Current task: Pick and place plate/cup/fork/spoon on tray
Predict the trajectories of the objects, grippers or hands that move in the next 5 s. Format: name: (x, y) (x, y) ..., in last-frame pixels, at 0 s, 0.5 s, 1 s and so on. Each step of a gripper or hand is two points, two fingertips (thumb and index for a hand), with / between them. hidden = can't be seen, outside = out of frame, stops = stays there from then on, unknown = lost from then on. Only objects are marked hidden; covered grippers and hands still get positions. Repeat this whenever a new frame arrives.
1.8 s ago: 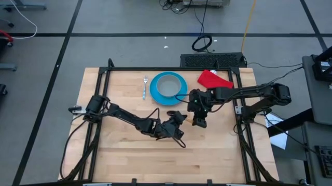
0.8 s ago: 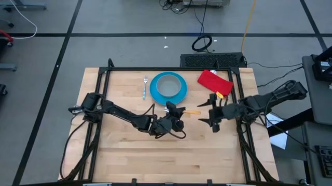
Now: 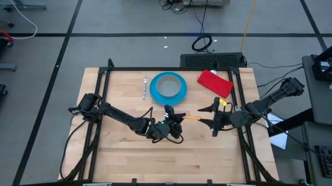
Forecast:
spoon with wooden handle: (183, 117) (183, 118) (183, 118) (183, 118) (182, 114) (181, 106) (179, 99) (178, 95) (176, 91) (176, 89) (177, 87)
robot's left gripper: (185, 114)/(186, 115) (186, 115)/(186, 116) (186, 115)/(186, 116) (187, 114)/(188, 120) (184, 112)/(186, 123) (168, 101)/(171, 108) (164, 99)/(166, 103) (157, 99)/(158, 101) (149, 100)/(150, 101) stops
robot's right gripper: (198, 118)/(198, 110) (198, 120)/(198, 117) (198, 120)/(198, 119) (198, 120)/(198, 119) (197, 116)/(197, 115) (195, 107)/(195, 106) (193, 98)/(193, 98) (186, 92)/(186, 92) (185, 85)/(184, 85) (183, 87)/(182, 87) (184, 88)/(182, 86)

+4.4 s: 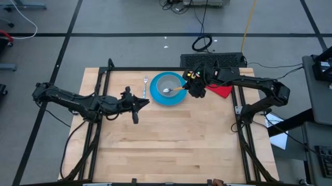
human hand: (213, 185)/(214, 180) (215, 185)/(218, 180) (217, 185)/(222, 180) (220, 183)/(226, 180) outside outside outside outside outside outside outside
robot's left gripper: (149, 100)/(150, 101) (149, 100)/(150, 101) (149, 100)/(150, 101) (150, 100)/(150, 101) (149, 100)/(150, 101) (150, 101)/(150, 103) (150, 103)/(150, 104) (149, 102)/(149, 102) (145, 107)/(145, 107) (141, 112)/(141, 113) (140, 112)/(140, 112)
robot's right gripper: (183, 87)/(183, 87) (184, 88)/(182, 86) (186, 85)/(184, 82) (187, 82)/(186, 79) (186, 85)/(186, 82) (188, 96)/(188, 94) (195, 98)/(195, 98) (197, 102)/(197, 102) (198, 109)/(198, 109) (202, 110)/(202, 110) (204, 110)/(204, 110)

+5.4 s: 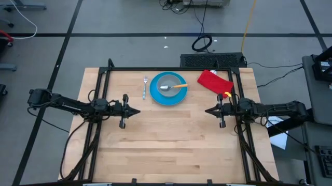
robot's left gripper: (141, 112)/(141, 112) (139, 111)/(139, 111) (137, 110)/(137, 110) (135, 108)/(135, 108) (133, 111)/(133, 111) (130, 110)/(130, 110) stops

